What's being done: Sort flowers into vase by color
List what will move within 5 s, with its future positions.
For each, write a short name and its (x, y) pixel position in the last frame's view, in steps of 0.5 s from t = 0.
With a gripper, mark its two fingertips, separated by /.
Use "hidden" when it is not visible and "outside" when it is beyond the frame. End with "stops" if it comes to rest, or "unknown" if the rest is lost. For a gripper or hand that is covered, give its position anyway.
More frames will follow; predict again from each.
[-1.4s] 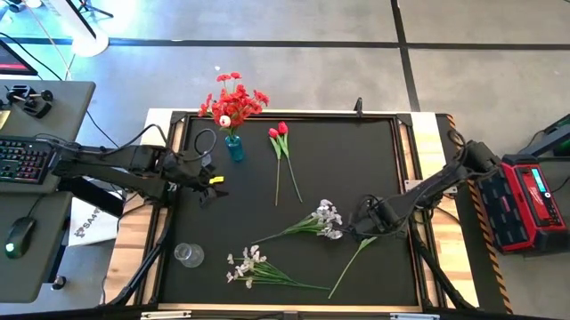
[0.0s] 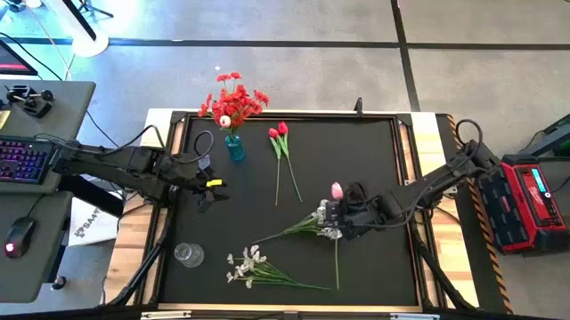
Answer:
pink tulip: (337, 233) (314, 217) (291, 201) (276, 189) (273, 184) (272, 187) (269, 182) (268, 185) (269, 190) stops
left gripper: (227, 185)/(229, 197) (234, 191)/(233, 205) (241, 198)/(238, 212) (249, 204)/(245, 218) (261, 208)/(257, 224) (267, 202)/(264, 218) (268, 194)/(266, 209) (266, 194)/(265, 208) (266, 190)/(267, 204) (269, 191)/(269, 201) (271, 195)/(271, 199)
right gripper: (333, 220)/(333, 223) (310, 202)/(310, 204) (287, 183)/(287, 185) (272, 170)/(272, 173) (270, 167)/(270, 169) (267, 171)/(267, 174) (266, 173)/(266, 175) (265, 174)/(265, 177) (265, 176)/(265, 179) stops

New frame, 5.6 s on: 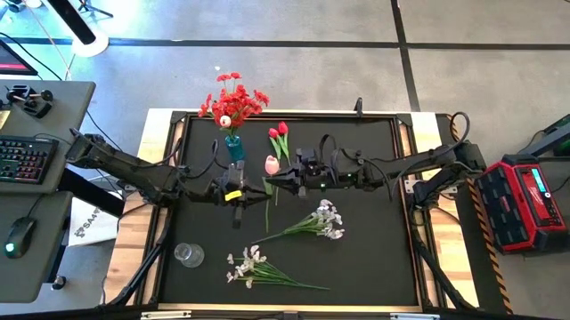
pink tulip: (269, 191) (269, 191) (269, 191) (269, 191) (268, 192) (268, 191) (264, 182) (224, 140) (195, 124) (201, 122) (207, 120)
left gripper: (272, 196)/(272, 197) (272, 196)/(272, 197) (272, 196)/(272, 197) (272, 196)/(272, 197) (272, 196)/(272, 198) (271, 194)/(271, 197) (267, 185)/(267, 188) (226, 144)/(227, 147) (199, 127)/(201, 129) (205, 126)/(207, 127) (210, 124)/(212, 126)
right gripper: (265, 179)/(265, 181) (265, 179)/(265, 181) (265, 179)/(265, 181) (265, 179)/(265, 181) (265, 180)/(265, 183) (265, 179)/(265, 182) (267, 168)/(265, 175) (279, 148)/(272, 160) stops

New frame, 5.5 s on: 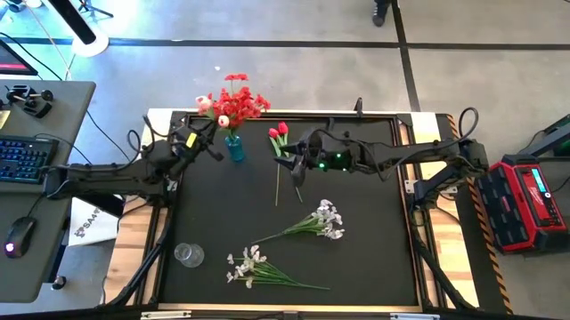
pink tulip: (213, 118) (220, 130) stops
left gripper: (216, 123)/(217, 124) (221, 127)/(224, 131) (219, 132)/(226, 140) (218, 146)/(227, 155) (224, 173)/(228, 184) (238, 196)/(238, 208) (258, 210)/(256, 222) (281, 221)/(277, 236) (289, 230)/(285, 244) (289, 228)/(287, 241) (294, 225)/(294, 240)
right gripper: (280, 148)/(273, 159) (281, 148)/(274, 160) (286, 157)/(281, 168) (297, 164)/(296, 177) (297, 187)/(299, 199) (292, 206)/(296, 220) (305, 232)/(310, 248) (318, 255)/(326, 271) (318, 259)/(328, 276) (318, 259)/(328, 276) (321, 254)/(331, 270)

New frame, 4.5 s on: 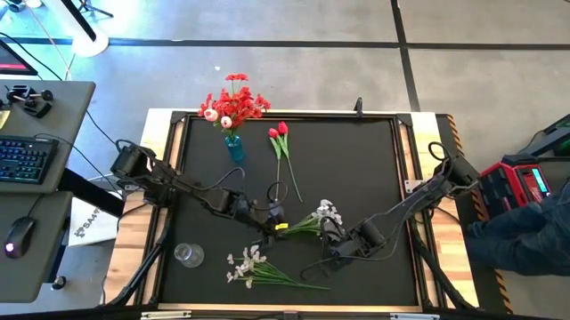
white flower bunch: (310, 223) (310, 223) (310, 222) (310, 222) (312, 221) (311, 218) (310, 208) (302, 195) (268, 196) (232, 216) (206, 233)
left gripper: (289, 228)/(287, 241) (294, 225)/(294, 240) (299, 226)/(300, 234) (301, 226)/(302, 230) (302, 224)/(303, 227) (303, 219)/(303, 222) (303, 210)/(304, 212) (294, 198)/(295, 201) (256, 201)/(257, 204) (218, 219)/(217, 222) (193, 236)/(192, 239)
right gripper: (318, 259)/(328, 276) (321, 254)/(331, 270) (323, 246)/(333, 262) (323, 245)/(333, 261) (323, 245)/(333, 261) (323, 245)/(333, 261) (324, 240)/(330, 257) (327, 228)/(325, 251) (315, 228)/(322, 249) (308, 221)/(319, 239) (305, 218)/(317, 233)

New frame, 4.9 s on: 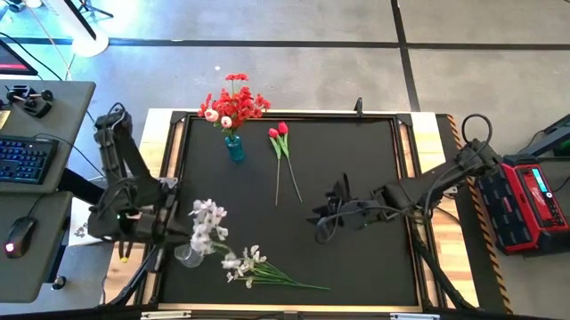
white flower bunch: (207, 236) (206, 222) (205, 230) (204, 235) (199, 228) (194, 230) (190, 233) stops
white flower bunch: (266, 271) (266, 271) (266, 271) (266, 271) (266, 271) (265, 271) (264, 271) (262, 260) (255, 205) (244, 160) (237, 148)
left gripper: (193, 237)/(192, 240) (193, 230)/(192, 233) (196, 232)/(195, 238) (196, 230)/(195, 241) (188, 217)/(186, 233) (186, 205)/(184, 221) (185, 192)/(182, 209) (184, 182)/(180, 198) (185, 175)/(183, 191) (187, 169)/(187, 186) (200, 173)/(199, 191)
right gripper: (306, 220)/(318, 235) (302, 213)/(313, 225) (298, 214)/(309, 227) (292, 221)/(302, 236) (281, 252)/(290, 264) (278, 259)/(284, 268) (274, 266)/(278, 272) (271, 261)/(271, 265) (266, 210)/(265, 214) (258, 169)/(257, 172) (253, 157)/(252, 159)

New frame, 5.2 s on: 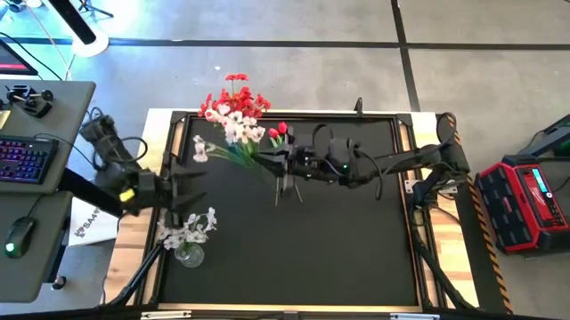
white flower bunch: (236, 146) (232, 153) (230, 162) (227, 171) (201, 178) (181, 193) (172, 198) (155, 198) (162, 216) (164, 227) (166, 238)
left gripper: (208, 173)/(207, 193) (237, 170)/(241, 189) (240, 174)/(243, 186) (243, 179)/(244, 183) (217, 188)/(217, 190) (192, 204)/(192, 206) (181, 213)/(180, 216) (167, 212)/(166, 215) (169, 226)/(167, 230) (170, 225)/(161, 235) (170, 223)/(154, 239)
right gripper: (251, 155)/(250, 157) (249, 161)/(248, 164) (250, 166)/(249, 171) (250, 171)/(249, 178) (267, 162)/(263, 172) (288, 164)/(281, 172) (304, 165)/(296, 171) (307, 160)/(299, 166) (307, 159)/(298, 164) (302, 165)/(294, 172) (297, 172)/(290, 180)

